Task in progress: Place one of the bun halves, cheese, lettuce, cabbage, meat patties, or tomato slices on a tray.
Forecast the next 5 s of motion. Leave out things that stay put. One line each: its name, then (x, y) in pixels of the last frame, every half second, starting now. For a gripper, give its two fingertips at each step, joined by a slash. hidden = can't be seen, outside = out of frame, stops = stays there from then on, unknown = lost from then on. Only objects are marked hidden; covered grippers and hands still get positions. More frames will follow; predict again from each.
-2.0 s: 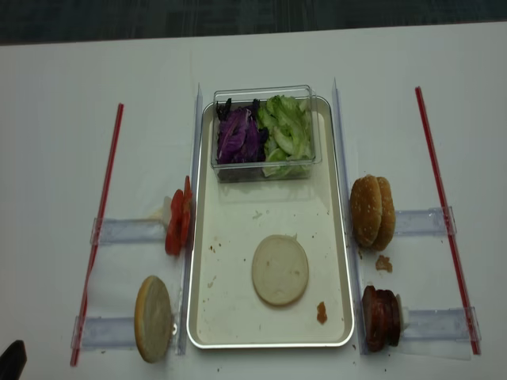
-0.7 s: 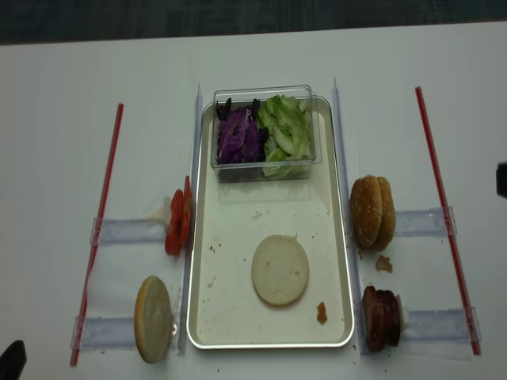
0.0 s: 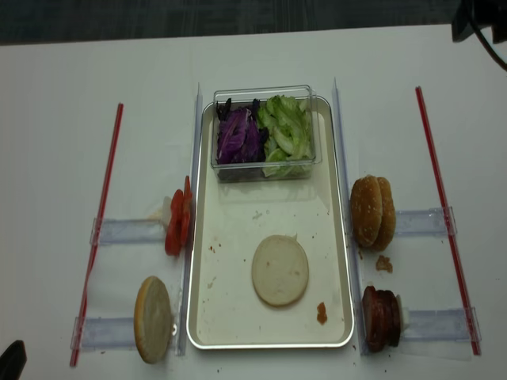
right gripper: (455, 41)/(495, 43) (430, 27)/(465, 28) (421, 38)/(456, 41) (399, 45)/(433, 46) (316, 58)/(348, 55) (288, 84)/(316, 80) (285, 103)/(312, 99) (284, 122)/(308, 117) (283, 129)/(307, 124) (286, 133)/(304, 129) (289, 136)/(301, 134)

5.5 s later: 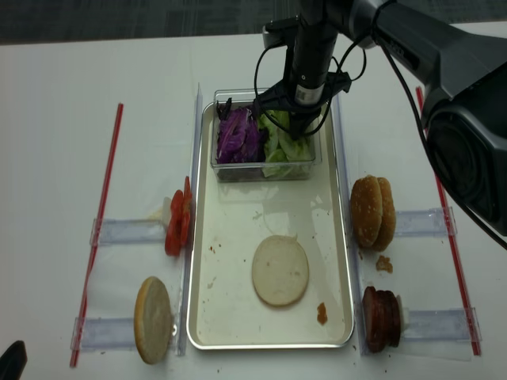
green lettuce leaf: (292, 132) (290, 123) (289, 113) (289, 117) (289, 125) (288, 211) (285, 266) (282, 275) (280, 273) (280, 271) (279, 268)
right gripper: (293, 139)/(298, 139) (291, 122)/(296, 121) (289, 104)/(294, 103) (289, 107)/(294, 106) (291, 116)/(295, 115) (288, 200)/(292, 199) (285, 256)/(290, 254) (283, 268)/(288, 266) (277, 271)/(293, 262) (267, 283)/(309, 256) (258, 241)/(300, 212)

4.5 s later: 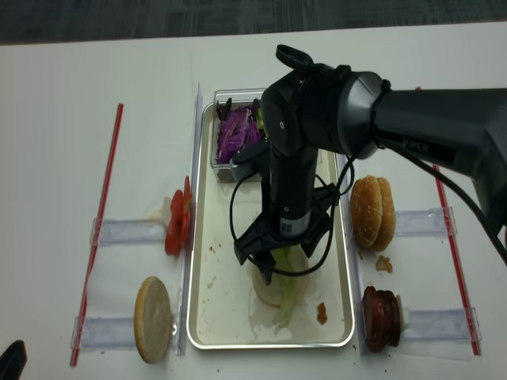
right gripper: (267, 285)/(309, 257) (259, 243)/(301, 214) (251, 197)/(289, 177) (276, 152)/(309, 144) (335, 101)/(370, 96) (391, 53)/(429, 50) (415, 69)/(454, 64) (438, 85)/(480, 78) outside outside outside

